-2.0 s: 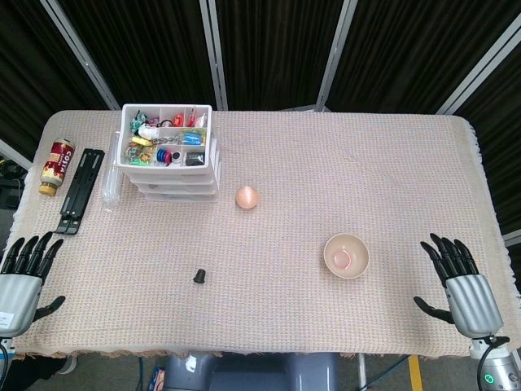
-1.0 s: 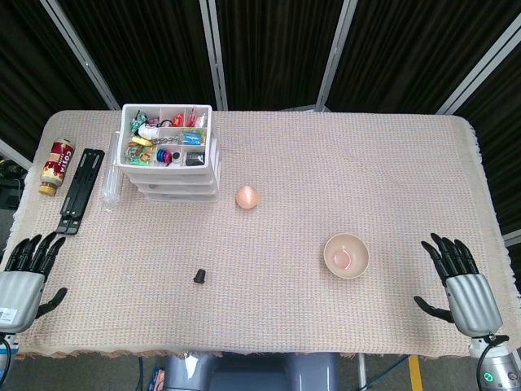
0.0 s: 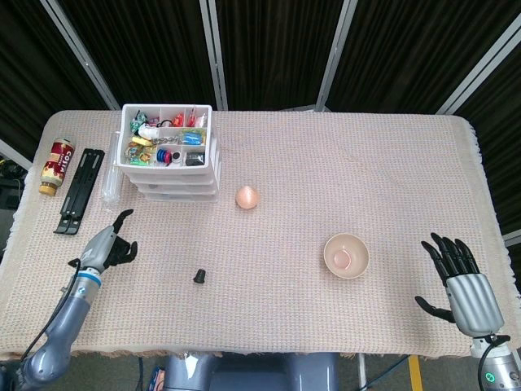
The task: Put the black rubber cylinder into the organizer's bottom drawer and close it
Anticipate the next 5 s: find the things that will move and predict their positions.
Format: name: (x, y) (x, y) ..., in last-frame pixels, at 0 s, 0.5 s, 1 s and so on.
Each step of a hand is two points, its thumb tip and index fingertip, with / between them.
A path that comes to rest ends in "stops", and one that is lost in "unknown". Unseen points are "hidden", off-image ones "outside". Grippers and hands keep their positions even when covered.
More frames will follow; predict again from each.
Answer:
left robot hand: (135, 242)/(133, 210) (166, 227)/(163, 199) (180, 217)/(175, 190) (184, 212)/(184, 192) (187, 208)/(190, 193) (182, 210)/(182, 191) (183, 210)/(183, 191) (188, 209)/(189, 192) (190, 211)/(190, 193) (180, 226)/(184, 207) (164, 225)/(172, 200)

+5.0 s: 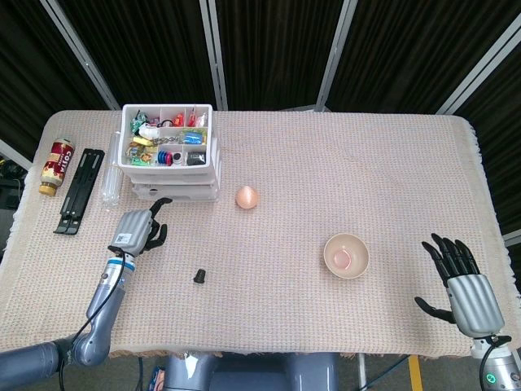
clear plastic bottom drawer: (177, 178) (177, 178) (176, 182) (174, 190) (168, 208) stops
left robot hand: (164, 225)/(172, 200) (158, 211)/(167, 188) (157, 210)/(165, 192) (156, 212)/(162, 206) (145, 229)/(151, 224) (143, 230)/(152, 206) (160, 262)/(168, 231) (175, 284)/(191, 261) (187, 287)/(203, 268) (195, 282)/(207, 268) (198, 280)/(209, 267)

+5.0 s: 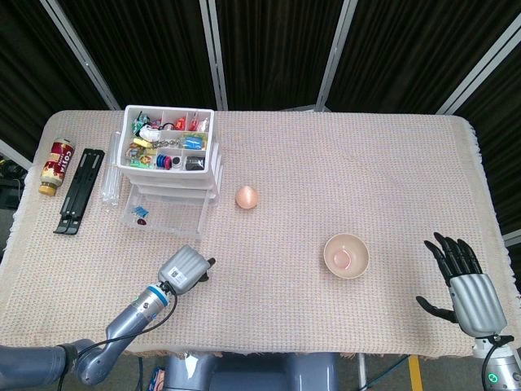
black rubber cylinder: (203, 275) (201, 249) (179, 222) (174, 218) (178, 222) (178, 222) (179, 222) (181, 219) (183, 213) (181, 204) (178, 200)
clear plastic bottom drawer: (167, 210) (167, 210) (167, 210) (167, 210) (167, 210) (167, 210) (167, 210) (169, 206) (172, 201) (169, 193) (167, 189)
left robot hand: (198, 280)/(209, 267) (195, 256)/(207, 241) (173, 229)/(183, 213) (167, 224)/(175, 206) (167, 228)/(177, 210) (169, 244)/(178, 229) (151, 265)/(164, 252) (159, 259)/(173, 245) (166, 252)/(179, 238) (160, 240)/(172, 226) (156, 234)/(167, 219)

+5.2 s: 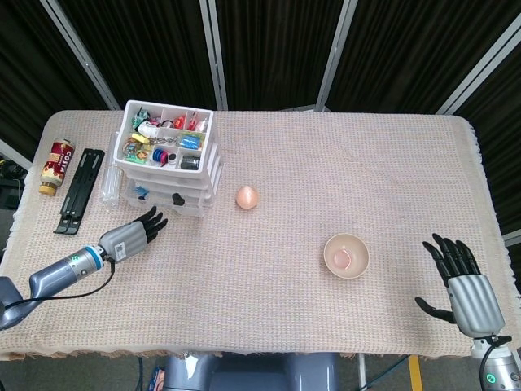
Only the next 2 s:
clear plastic bottom drawer: (168, 188) (169, 180) (170, 172) (171, 169) (170, 168)
left robot hand: (157, 234)/(168, 219) (159, 224)/(168, 209) (161, 214)/(169, 200) (164, 211)/(171, 196) (167, 210)/(173, 195)

